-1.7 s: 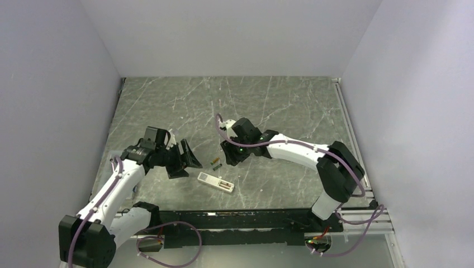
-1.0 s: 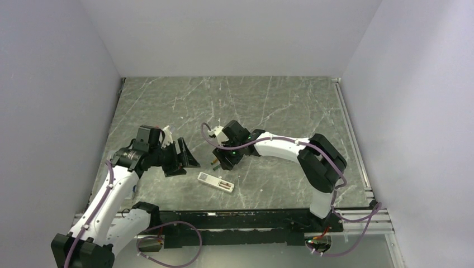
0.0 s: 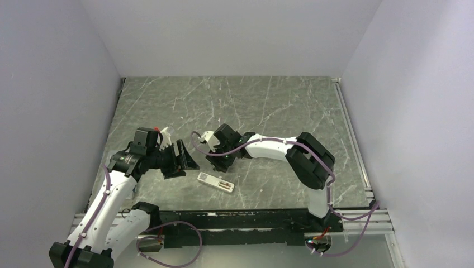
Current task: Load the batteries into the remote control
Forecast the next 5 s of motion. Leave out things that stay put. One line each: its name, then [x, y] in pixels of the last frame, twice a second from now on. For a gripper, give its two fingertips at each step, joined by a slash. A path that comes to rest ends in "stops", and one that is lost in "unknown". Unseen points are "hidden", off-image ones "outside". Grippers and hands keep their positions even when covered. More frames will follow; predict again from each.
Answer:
robot's left gripper: [186, 173]/[199, 167] [186, 173]/[198, 167] [186, 173]/[199, 167] [186, 172]/[199, 165] [188, 171]/[200, 165] [190, 171]/[202, 164] [189, 171]/[201, 164] [193, 169]/[202, 163] [194, 175]/[202, 170] [198, 173]/[203, 170] [200, 174]/[205, 171]
robot's right gripper: [217, 170]/[222, 161] [217, 170]/[220, 164] [217, 170]/[219, 167] [220, 175]/[220, 174] [228, 176]/[229, 175] [234, 171]/[234, 171] [239, 178]/[239, 177] [235, 182]/[235, 181] [234, 186]/[235, 186] stops

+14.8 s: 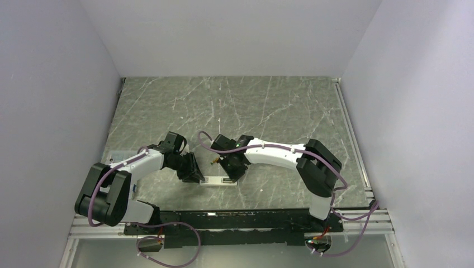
robot's left gripper: [200, 181]/[204, 179] [200, 181]/[204, 179] [200, 181]/[204, 178] [200, 179]/[204, 177] [200, 178]/[204, 176] [200, 179]/[204, 177] [200, 179]/[205, 177] [200, 177]/[205, 175] [198, 175]/[204, 173] [199, 180]/[209, 173] [204, 190]/[216, 179]
robot's right gripper: [233, 181]/[234, 180] [233, 182]/[234, 181] [233, 182]/[234, 182] [231, 182]/[234, 181] [231, 182]/[233, 181] [229, 182]/[231, 181] [223, 182]/[225, 181] [220, 177]/[222, 175] [222, 164]/[227, 161] [216, 159]/[224, 154] [215, 157]/[223, 151]

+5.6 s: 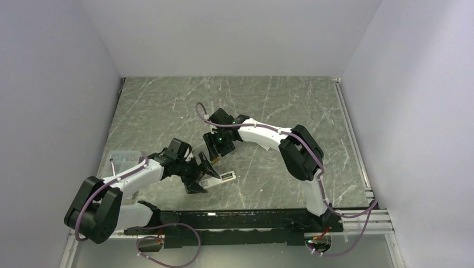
robot's right gripper: [211, 160]/[221, 156] [209, 160]/[219, 156] [207, 158]/[216, 155] [210, 164]/[218, 161] [211, 164]/[219, 161] [215, 162]/[223, 159] [217, 166]/[224, 158] [216, 165]/[220, 157] [215, 165]/[219, 159] [216, 168]/[219, 162] [215, 170]/[217, 164]

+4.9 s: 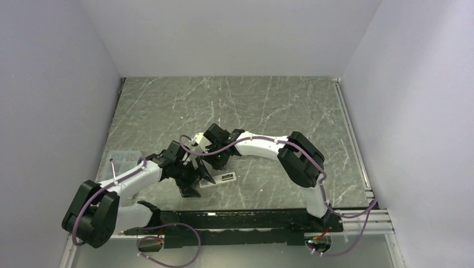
green battery: [227, 176] [227, 176] [227, 176] [228, 177] [227, 179] [224, 182] [221, 186] [216, 186] stops
gold and green battery: hidden hidden hidden hidden hidden hidden [241, 172] [240, 174] [236, 175] [229, 176] [221, 177]
robot's left gripper: [200, 195]/[215, 182] [198, 196]/[213, 184] [199, 194]/[214, 181] [203, 189]/[216, 177] [203, 190]/[217, 178] [207, 182]/[221, 170] [212, 171]/[226, 160] [220, 167]/[234, 157] [217, 166]/[232, 157] [205, 153]/[222, 147] [195, 157]/[213, 153]
robot's right gripper: [215, 169]/[218, 163] [215, 172]/[217, 168] [216, 169]/[216, 169] [220, 161]/[220, 161] [230, 157]/[230, 157] [236, 160]/[237, 160] [240, 168]/[240, 168] [239, 173]/[239, 173] [237, 172]/[238, 172] [233, 169]/[233, 169] [221, 175]/[221, 175]

